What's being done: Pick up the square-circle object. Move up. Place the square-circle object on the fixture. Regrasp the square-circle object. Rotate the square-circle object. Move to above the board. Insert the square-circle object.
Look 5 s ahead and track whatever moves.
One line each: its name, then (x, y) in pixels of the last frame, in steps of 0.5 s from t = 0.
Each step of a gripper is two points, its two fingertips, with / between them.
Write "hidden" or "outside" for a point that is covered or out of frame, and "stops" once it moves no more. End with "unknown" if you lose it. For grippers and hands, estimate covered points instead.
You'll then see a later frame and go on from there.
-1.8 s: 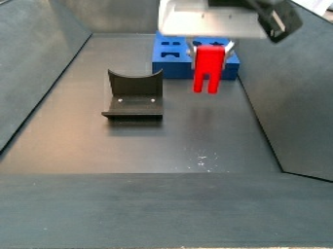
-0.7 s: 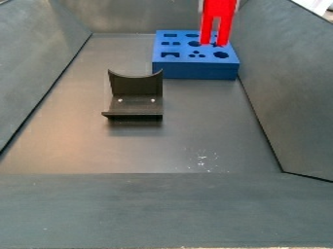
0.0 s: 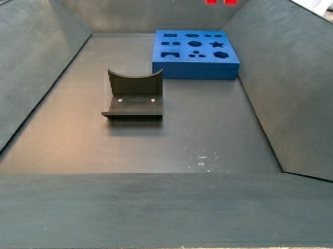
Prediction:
red two-pronged square-circle object: (222, 1) hidden hidden hidden hidden hidden hidden hidden (213, 3) (216, 5) (219, 7)

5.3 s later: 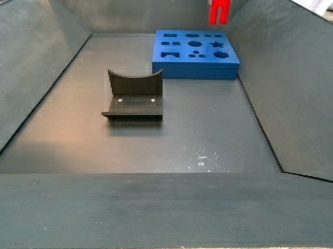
red two-pronged square-circle object: (220, 8) (221, 10) (221, 11) (221, 12) (219, 12) (218, 12) (218, 14) (218, 14) (218, 15) (218, 16) (216, 14)
gripper: (213, 2)/(225, 2) (214, 5)/(226, 4) (214, 7)/(225, 7) (215, 10)/(226, 9) (212, 8)/(223, 8) (211, 10)/(222, 10) (211, 11)/(223, 11) (211, 13)/(223, 13) (213, 16)/(224, 16) (213, 14)/(224, 15) (209, 12)/(220, 13)

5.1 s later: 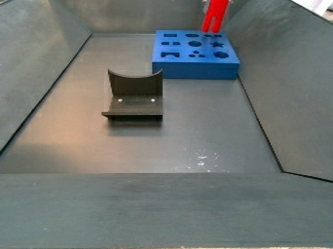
gripper: (208, 12)/(219, 12) (209, 13)/(220, 14) (210, 14)/(221, 14) (211, 15)/(222, 16) (212, 16)/(223, 17) (213, 17)/(224, 18) (213, 17)/(225, 18) (214, 15)/(225, 17) (213, 16)/(224, 17) (209, 16)/(220, 18) (210, 18)/(221, 19)

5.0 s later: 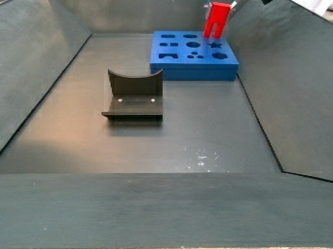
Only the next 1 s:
blue board with shaped holes: (193, 56) (190, 57) (187, 59)

